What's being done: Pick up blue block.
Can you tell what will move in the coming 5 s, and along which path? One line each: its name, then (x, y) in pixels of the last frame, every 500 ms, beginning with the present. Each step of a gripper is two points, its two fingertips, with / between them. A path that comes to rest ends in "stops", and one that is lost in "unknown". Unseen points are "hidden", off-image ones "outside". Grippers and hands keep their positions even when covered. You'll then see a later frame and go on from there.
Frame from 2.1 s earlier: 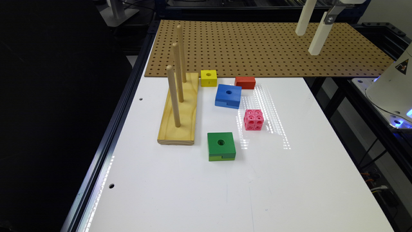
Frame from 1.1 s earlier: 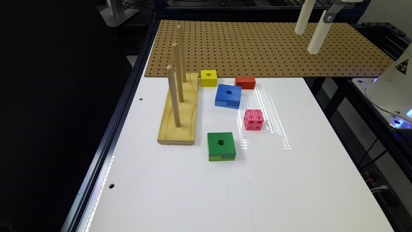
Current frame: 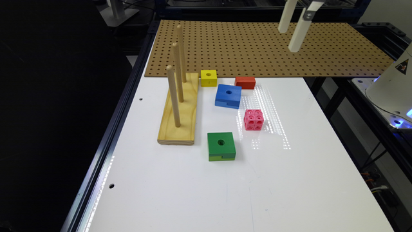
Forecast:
white robot gripper: (294, 50)/(283, 31) (281, 50)/(272, 32) (271, 50)/(263, 31) (261, 50)/(255, 31) (248, 59)/(244, 40) (238, 64)/(235, 44) (237, 75)/(233, 55) (235, 82)/(232, 62) (233, 90)/(230, 70) (231, 96)/(229, 76) (229, 97)/(227, 77)

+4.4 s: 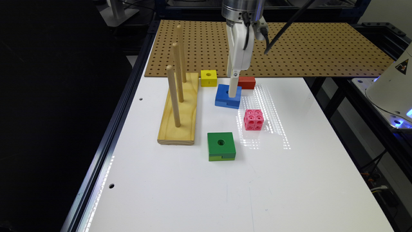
white robot gripper: (232, 96)/(229, 75) (229, 97)/(227, 77) (227, 98)/(226, 78) (227, 100)/(226, 79) (229, 102)/(227, 81) (230, 107)/(228, 86) (229, 109)/(227, 89) stops

